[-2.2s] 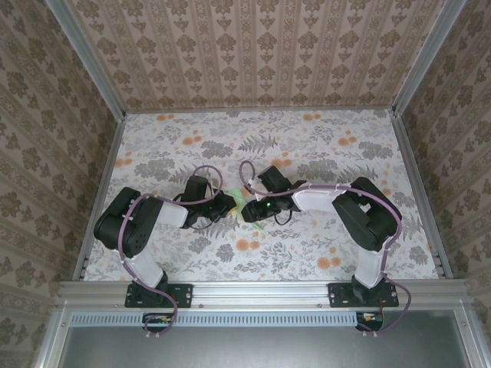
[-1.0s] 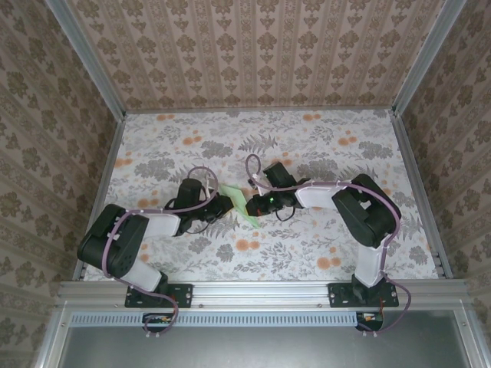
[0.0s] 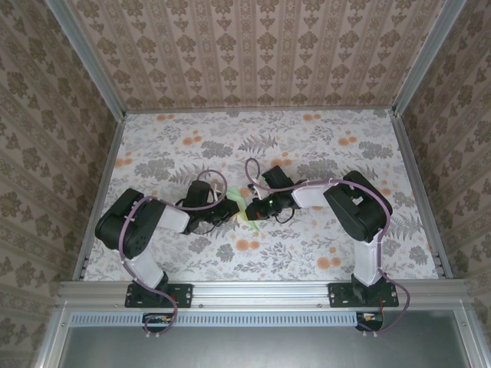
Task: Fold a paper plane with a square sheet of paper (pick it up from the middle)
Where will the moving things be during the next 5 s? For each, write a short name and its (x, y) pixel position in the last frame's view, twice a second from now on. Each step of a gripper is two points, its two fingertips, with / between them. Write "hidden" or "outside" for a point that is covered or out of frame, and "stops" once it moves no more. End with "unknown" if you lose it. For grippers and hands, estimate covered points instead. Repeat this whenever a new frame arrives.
green folded paper: (240, 205) (241, 205) (241, 205) (241, 205) (241, 206) (242, 206) (242, 205) (244, 207) (248, 211) (247, 211) (246, 206)
robot's right gripper: (244, 219)/(245, 219) (246, 221)/(249, 221) (249, 225)/(250, 224) (252, 225)/(253, 225) (253, 225)/(257, 224) (245, 222)/(246, 222) (241, 219)/(241, 218) (243, 221)/(244, 221) (250, 230)/(251, 230) (248, 226)/(248, 226) (244, 220)/(244, 220)

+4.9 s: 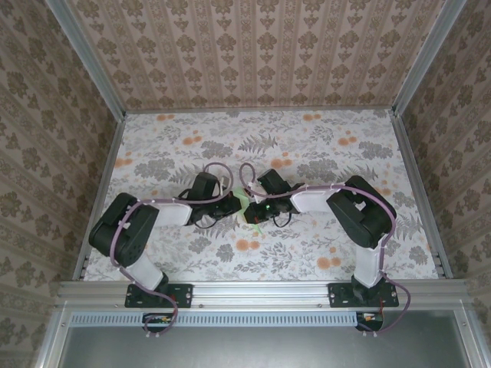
robot's left gripper: (243, 205)/(243, 205) (243, 207)/(243, 207) (243, 207)/(243, 207) (243, 208)/(243, 208) (243, 208)/(243, 208) (242, 206)/(242, 206) (221, 197)/(221, 196) (227, 195)/(227, 195) (235, 201)/(235, 201) stops
robot's right gripper: (244, 220)/(245, 220) (244, 218)/(245, 217) (244, 219)/(244, 219) (249, 225)/(250, 225) (256, 233)/(256, 233) (256, 233)/(256, 233) (253, 231)/(253, 231) (242, 221)/(242, 221) (242, 220)/(243, 220) (245, 221)/(246, 221) (249, 226)/(249, 226)

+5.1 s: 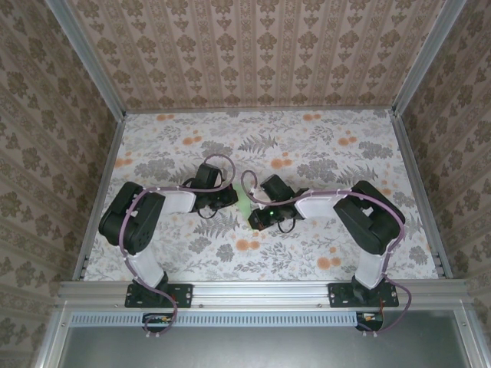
robot's left gripper: (237, 200)/(237, 200) (238, 199)/(238, 199) (238, 198)/(238, 198) (238, 198)/(238, 198) (237, 200)/(238, 199) (230, 193)/(249, 189) (231, 204)/(248, 200) (229, 203)/(248, 197) (233, 201)/(248, 197) (228, 206)/(236, 203) (231, 198)/(231, 198)
robot's right gripper: (249, 227)/(250, 226) (252, 229)/(253, 229) (242, 216)/(243, 216) (251, 222)/(251, 222) (260, 212)/(265, 211) (273, 201)/(288, 201) (275, 199)/(291, 199) (275, 199)/(291, 199) (275, 200)/(292, 200) stops

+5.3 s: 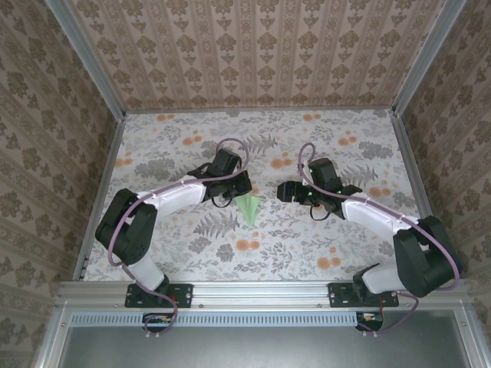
green folded paper: (248, 202) (247, 198) (236, 204) (229, 210) stops
robot's left gripper: (251, 186)/(251, 186) (247, 190)/(247, 190) (223, 202)/(223, 202) (211, 211)/(211, 211) (210, 212)/(210, 212) (210, 212)/(210, 212) (215, 209)/(215, 209) (217, 209)/(217, 209) (217, 209)/(217, 209) (208, 213)/(217, 207) (195, 217)/(210, 206)
robot's right gripper: (278, 193)/(294, 194) (271, 195)/(286, 197) (241, 207)/(255, 206) (225, 213)/(240, 210) (226, 219)/(242, 217) (219, 220)/(232, 218) (221, 221)/(235, 220) (220, 223)/(237, 221) (222, 223)/(235, 221) (225, 221)/(235, 220) (227, 221)/(235, 220)

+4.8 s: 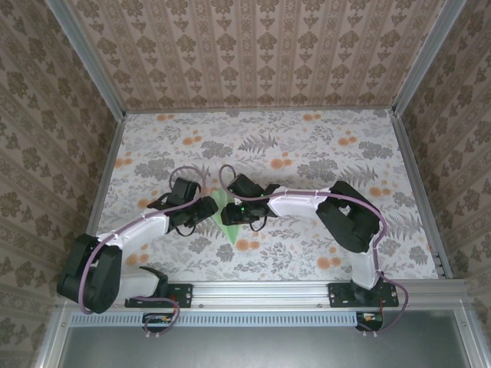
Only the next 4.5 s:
green folded paper: (226, 213) (230, 210) (240, 199) (259, 176) (268, 167) stops
robot's left gripper: (202, 215)/(214, 206) (189, 220)/(210, 206) (185, 220)/(206, 205) (185, 215)/(207, 201) (185, 207)/(207, 193) (157, 185)/(180, 171) (126, 188)/(151, 175) (139, 182)/(165, 176) (149, 178)/(174, 176) (151, 172)/(177, 171)
robot's right gripper: (224, 221)/(234, 220) (231, 219)/(234, 219) (238, 200)/(239, 199) (261, 170)/(263, 170) (264, 170)/(272, 169) (289, 148)/(309, 150) (349, 166)/(376, 175) (338, 167)/(365, 171) (330, 168)/(357, 169) (329, 168)/(356, 169)

